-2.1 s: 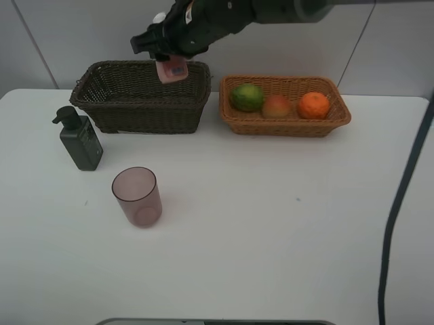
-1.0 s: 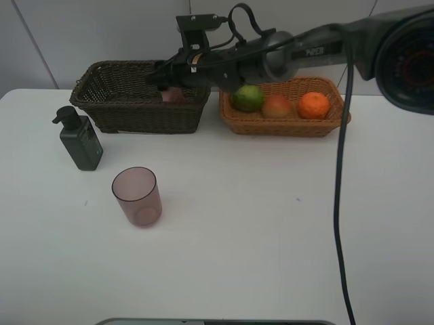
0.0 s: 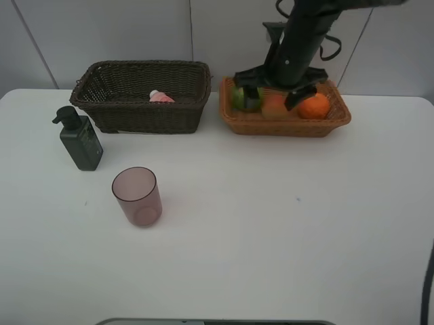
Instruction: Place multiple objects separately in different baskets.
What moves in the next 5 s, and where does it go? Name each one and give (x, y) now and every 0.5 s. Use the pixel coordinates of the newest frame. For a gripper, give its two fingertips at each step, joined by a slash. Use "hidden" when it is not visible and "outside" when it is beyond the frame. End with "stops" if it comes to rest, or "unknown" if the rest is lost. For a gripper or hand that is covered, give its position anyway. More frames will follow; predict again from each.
right gripper: (252, 102)/(289, 110) (361, 127)/(416, 133) outside outside outside outside outside outside outside outside outside

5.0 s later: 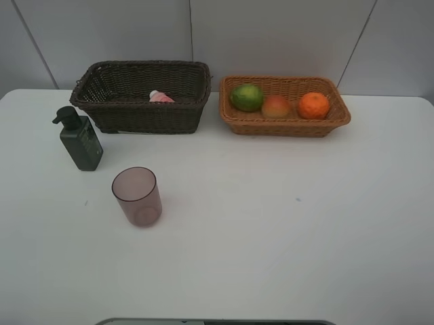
left gripper: outside (34, 126)/(28, 113) (70, 115)/(60, 98) (90, 120)/(81, 103) (93, 123)/(85, 107) (97, 126)/(89, 110) (101, 113)/(91, 96) (105, 128)/(87, 115) (104, 132)/(85, 119) (101, 139)/(84, 127) (95, 139)/(87, 129)

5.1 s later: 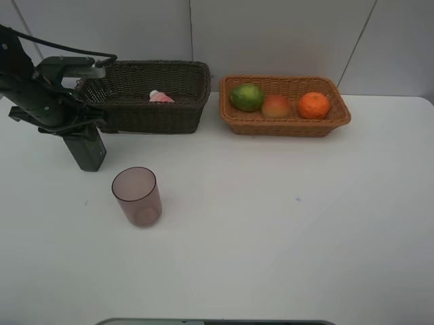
dark green pump bottle: (83, 141) (83, 141) (73, 113) (68, 54) (97, 54) (111, 89) (118, 88) (123, 87) stops
left gripper: (94, 139)/(88, 130) (94, 139)/(88, 130) (86, 110)/(80, 101) (80, 48)/(74, 41) (104, 51)/(100, 45) (119, 86)/(113, 79) (127, 81)/(116, 74) (131, 64)/(116, 56) (133, 102)/(103, 91) (135, 141)/(108, 132) (136, 180)/(122, 176)

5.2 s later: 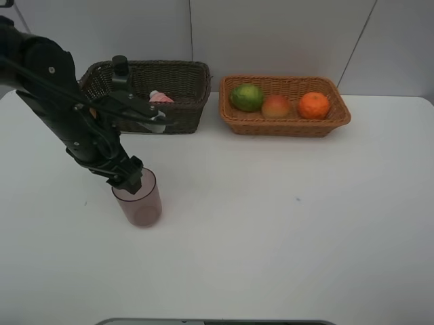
translucent mauve cup: (137, 196) (135, 191) (134, 186) (132, 185) (141, 154) (167, 77) (179, 66) (182, 92) (182, 94) stops
left gripper: (136, 192)/(126, 190) (140, 189)/(129, 187) (144, 185)/(131, 185) (146, 184)/(132, 184) (149, 150)/(136, 151) (164, 68)/(155, 69) (181, 60)/(171, 61) (185, 86)/(176, 87) (187, 84)/(176, 87) (189, 81)/(176, 86) (155, 57)/(140, 52)

